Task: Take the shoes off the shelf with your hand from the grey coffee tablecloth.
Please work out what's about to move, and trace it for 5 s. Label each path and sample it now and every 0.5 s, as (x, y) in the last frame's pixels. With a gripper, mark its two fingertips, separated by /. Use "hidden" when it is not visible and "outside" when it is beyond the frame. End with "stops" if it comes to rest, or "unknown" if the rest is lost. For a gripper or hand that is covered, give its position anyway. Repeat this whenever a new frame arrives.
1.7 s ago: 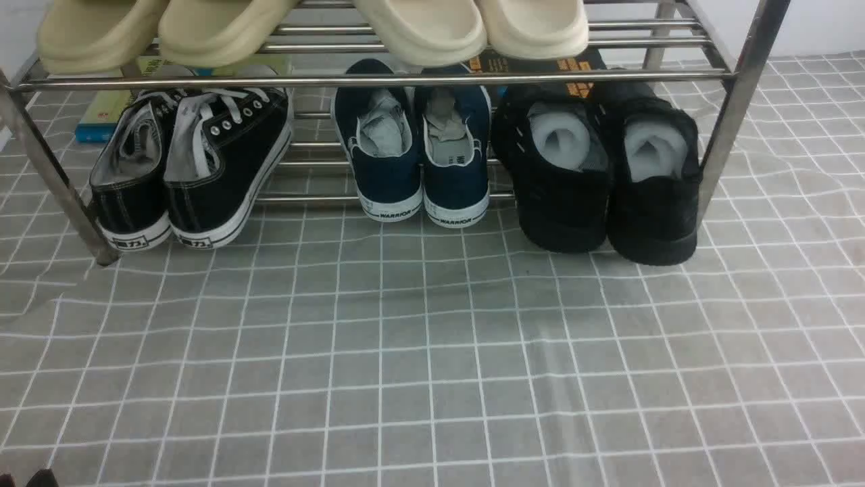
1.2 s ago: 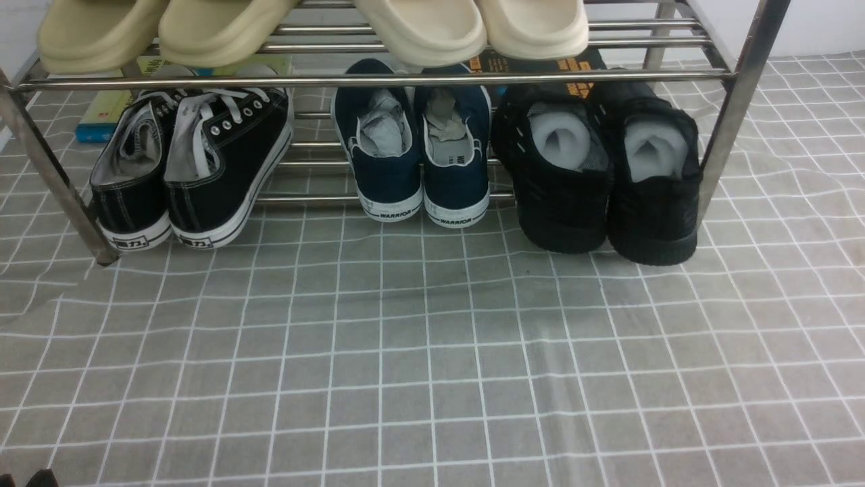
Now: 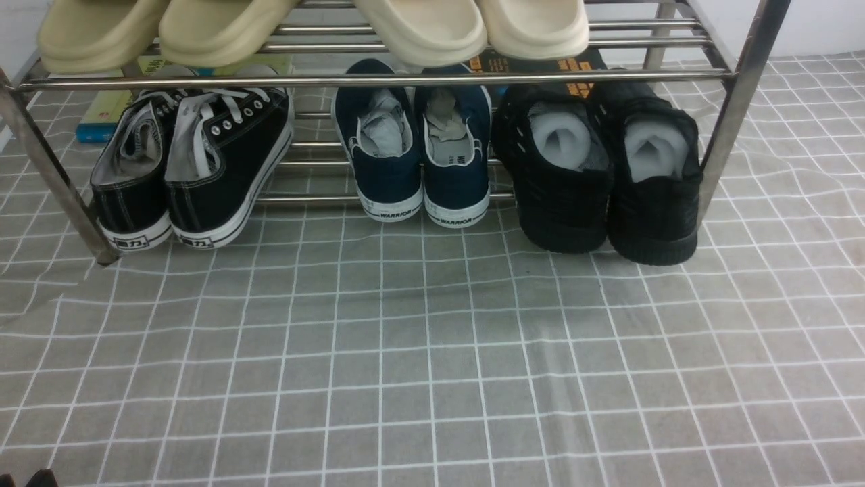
black knit sneaker: (554, 162) (554, 162) (554, 162) (554, 162) (554, 162) (562, 169) (579, 174) (585, 242) (566, 325) (549, 352) (543, 360)
robot's right gripper: outside outside (774, 358)/(779, 358) (555, 211)/(589, 197) (524, 193)/(557, 167) (543, 176)/(545, 174) (572, 156)/(575, 154) (585, 192)/(589, 190) (552, 329)/(556, 326) (562, 302)/(567, 298) (505, 340)/(527, 327)

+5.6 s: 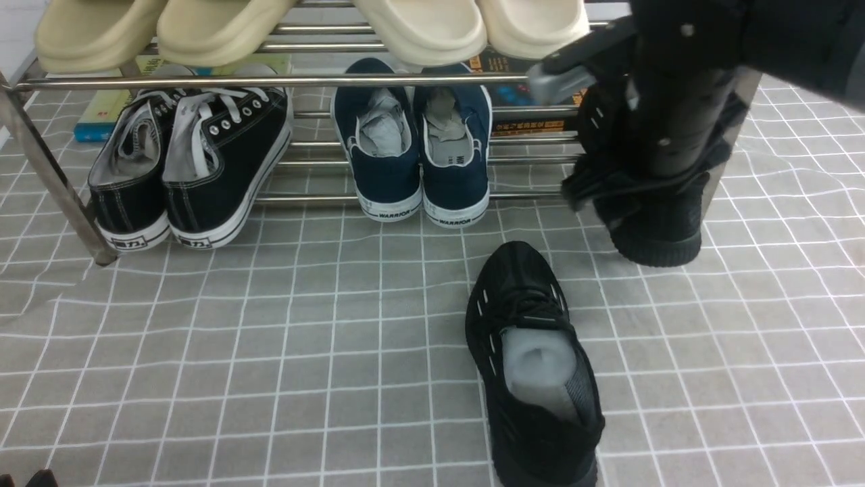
black knit sneaker: (649, 169) (662, 230) (675, 292) (670, 341) (650, 360) stops
robot's right gripper: (606, 219)/(664, 189) (608, 206)/(646, 191) (662, 268)/(664, 267) (653, 367)/(655, 366) (629, 384)/(654, 374) (815, 387)/(816, 386) (788, 412)/(788, 412) (786, 422)/(786, 422) outside outside outside

